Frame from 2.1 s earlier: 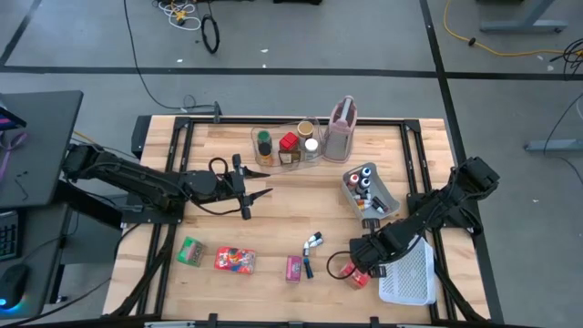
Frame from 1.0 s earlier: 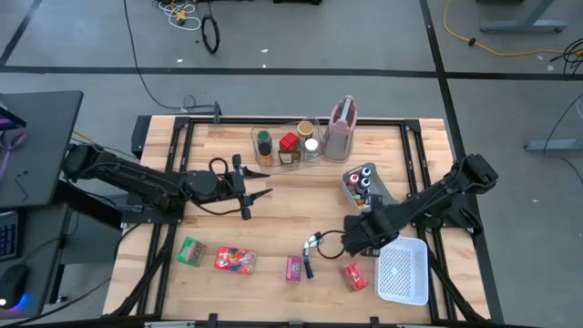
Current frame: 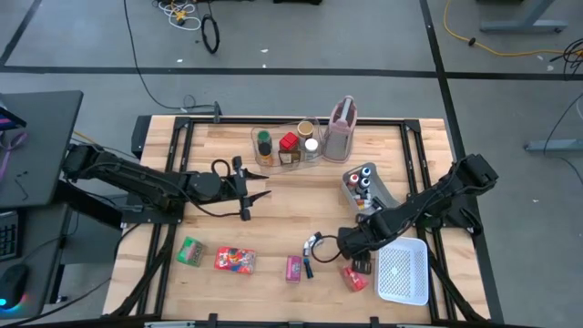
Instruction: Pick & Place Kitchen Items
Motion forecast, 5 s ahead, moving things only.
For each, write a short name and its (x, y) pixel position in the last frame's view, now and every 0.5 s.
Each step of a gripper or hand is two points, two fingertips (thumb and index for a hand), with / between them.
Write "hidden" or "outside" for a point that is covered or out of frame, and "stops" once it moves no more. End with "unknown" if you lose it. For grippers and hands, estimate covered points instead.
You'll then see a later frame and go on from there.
red snack box: (354, 278) (335, 290) (323, 295) stops
passer-by's hand: outside outside outside outside outside outside outside (545, 88)/(536, 96) (574, 135)/(565, 142) outside outside
robot's right gripper: (355, 255)/(356, 245) (342, 264)/(344, 252) (347, 259)/(349, 247) (357, 256)/(358, 245) (355, 249)/(355, 245) (348, 217)/(350, 213) (373, 198)/(376, 194) (372, 197)/(378, 191) (334, 205)/(337, 194) (320, 241)/(317, 230) (320, 248)/(317, 238)

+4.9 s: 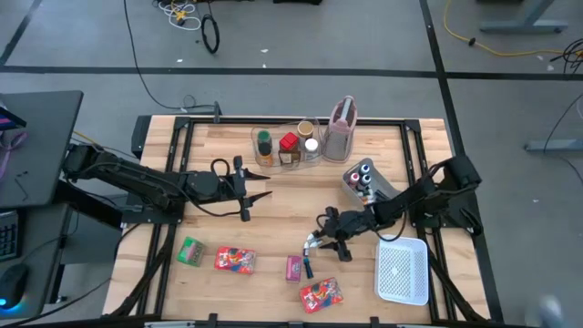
small black-capped white bottle: (316, 242) (318, 237) (332, 213) (356, 201) hidden hidden hidden hidden hidden hidden hidden
small black-capped white bottle: (312, 236) (307, 229) (308, 230) (309, 231) (309, 231) (309, 231) (309, 231) (309, 231) (309, 227) (309, 223) (333, 213)
robot's right gripper: (319, 248)/(316, 238) (318, 244)/(316, 237) (320, 230)/(320, 225) (360, 193)/(362, 188) (369, 195)/(373, 189) (338, 200)/(340, 189) (315, 230)/(313, 217) (308, 240)/(305, 228) (310, 234)/(308, 223) (307, 229)/(307, 225) (333, 206)/(334, 201)

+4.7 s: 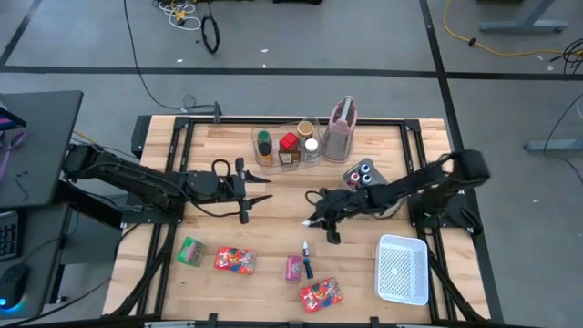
small black-capped white bottle: (309, 221) (350, 207) (366, 202) hidden hidden (365, 201) (365, 201) (365, 201) hidden hidden hidden
small black-capped white bottle: (306, 249) (306, 249) (306, 249) (306, 249) (306, 249) (305, 249) (296, 247) (281, 241) (277, 240) (277, 240) hidden
robot's left gripper: (271, 182)/(273, 195) (271, 182)/(273, 195) (271, 182)/(272, 195) (272, 192)/(271, 206) (271, 190)/(271, 203) (271, 190)/(271, 203) (271, 190)/(271, 203) (271, 190)/(271, 203) (276, 208)/(279, 218) (283, 228)/(285, 239) (278, 230)/(281, 240)
robot's right gripper: (309, 226)/(308, 221) (358, 201)/(360, 197) (369, 196)/(373, 190) (343, 201)/(347, 192) (316, 234)/(313, 220) (307, 253)/(304, 238) (305, 256)/(303, 241) (298, 246)/(296, 229) (295, 238)/(293, 221) stops

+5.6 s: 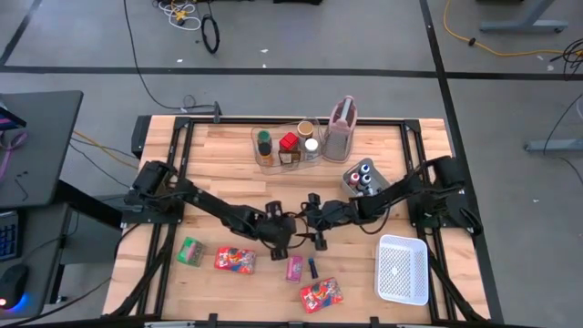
small black-capped white bottle: hidden hidden (328, 197) (327, 198) (325, 198) (328, 196) (333, 190) (361, 193) hidden hidden hidden
robot's left gripper: (288, 230)/(289, 236) (305, 203)/(306, 209) (329, 197)/(329, 204) (332, 196)/(332, 202) (330, 193)/(331, 199) (330, 193)/(330, 200) (326, 185)/(327, 195) (318, 173)/(321, 183) stops
robot's right gripper: (295, 235)/(293, 219) (328, 214)/(329, 196) (316, 212)/(316, 197) (312, 205)/(313, 191) (315, 204)/(317, 194) (316, 202)/(316, 196) (324, 191)/(326, 186) (351, 190)/(353, 185) (365, 205)/(367, 201) (362, 205)/(368, 196) (346, 208)/(348, 198)

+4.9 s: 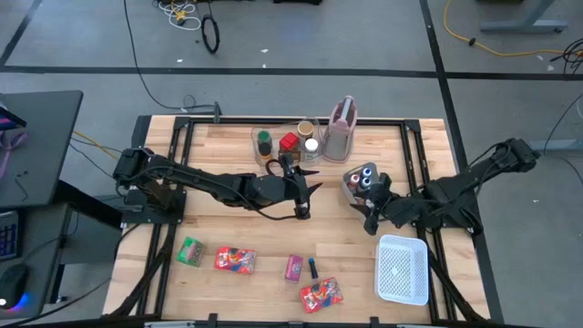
robot's left gripper: (318, 172)/(321, 182) (285, 180)/(289, 191) (258, 181)/(262, 190) (253, 171)/(257, 180) stops
robot's right gripper: (350, 204)/(354, 195) (339, 207)/(340, 197) (316, 234)/(315, 220) (319, 258)/(314, 246) (317, 266)/(307, 258) (317, 271)/(307, 266) (317, 267)/(313, 264) (340, 227)/(338, 223) (379, 207)/(381, 201) (379, 208)/(383, 199) (341, 211)/(346, 196)

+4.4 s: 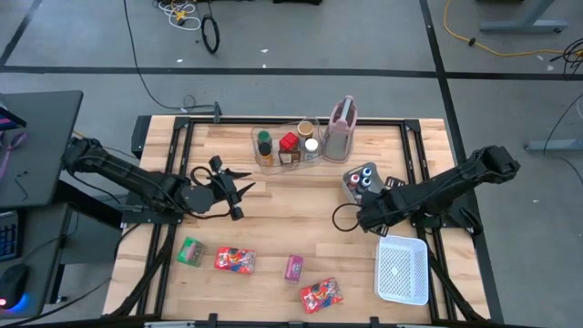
pink box: (293, 269) (293, 269) (293, 269) (293, 269) (293, 269) (293, 271) (293, 263) (313, 241) (373, 248) (395, 254) (412, 249)
robot's right gripper: (380, 209)/(383, 200) (353, 210)/(359, 196) (306, 248)/(301, 226) (304, 282)/(288, 264) (304, 275)/(287, 261) (302, 274)/(289, 264) (296, 267)/(291, 262) (312, 238)/(310, 232) (370, 235)/(370, 229) (396, 238)/(398, 233) (417, 236)/(418, 233)

